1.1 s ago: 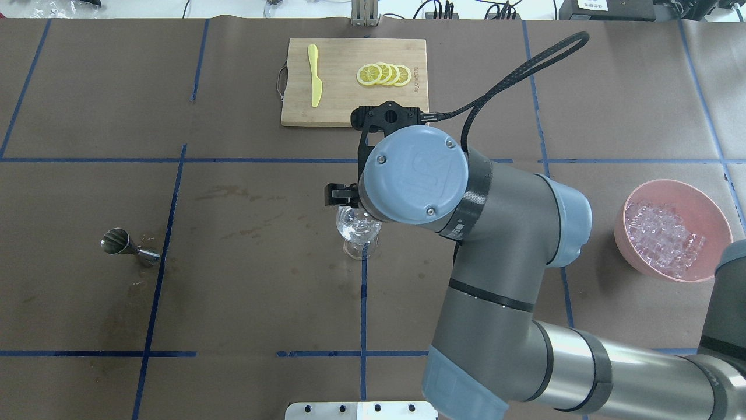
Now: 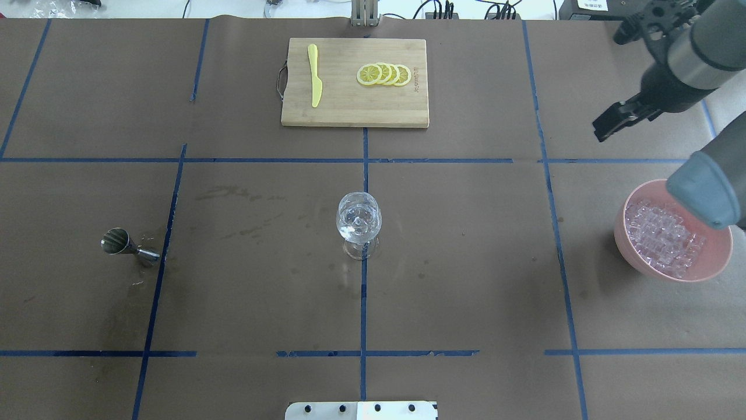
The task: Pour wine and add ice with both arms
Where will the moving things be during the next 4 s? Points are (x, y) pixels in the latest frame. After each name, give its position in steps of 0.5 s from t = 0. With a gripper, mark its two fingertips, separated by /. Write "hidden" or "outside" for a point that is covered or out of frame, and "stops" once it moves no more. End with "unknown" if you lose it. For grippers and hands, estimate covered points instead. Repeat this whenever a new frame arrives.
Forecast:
robot's right gripper: (592, 149)/(636, 131) (745, 171)/outside outside outside outside outside stops

